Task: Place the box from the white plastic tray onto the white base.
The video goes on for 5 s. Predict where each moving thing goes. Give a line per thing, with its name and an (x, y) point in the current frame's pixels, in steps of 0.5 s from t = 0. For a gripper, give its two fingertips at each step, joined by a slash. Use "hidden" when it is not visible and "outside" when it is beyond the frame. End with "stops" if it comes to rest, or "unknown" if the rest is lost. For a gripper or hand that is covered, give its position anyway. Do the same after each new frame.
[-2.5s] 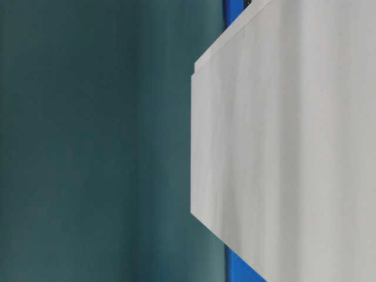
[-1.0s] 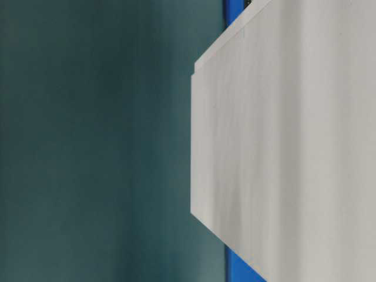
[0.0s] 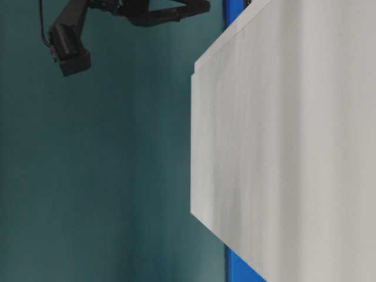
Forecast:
small black Dynamixel box: (267, 7) (267, 7) (267, 7) (267, 7) (255, 3) (214, 0) (147, 0) (118, 30) (141, 45) (164, 61) (182, 73)
black robot gripper: (209, 5)/(206, 9) (240, 9)/(233, 16) (264, 12)/(254, 20) (264, 9)/(257, 16) outside outside outside (124, 20)/(122, 28) (147, 37)/(144, 44) (170, 54)/(166, 60) (189, 67)/(184, 73)

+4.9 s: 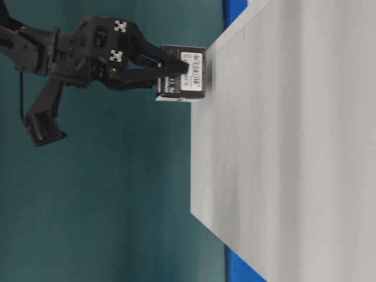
small black Dynamixel box: (182, 73) (186, 75) (190, 76) stops
black robot gripper: (188, 67)/(183, 73) (193, 69)/(187, 75) (198, 70)/(191, 76) (204, 73)/(189, 79) (184, 76)/(169, 82) (117, 75)/(111, 80) (65, 47)/(61, 50) outside outside outside outside

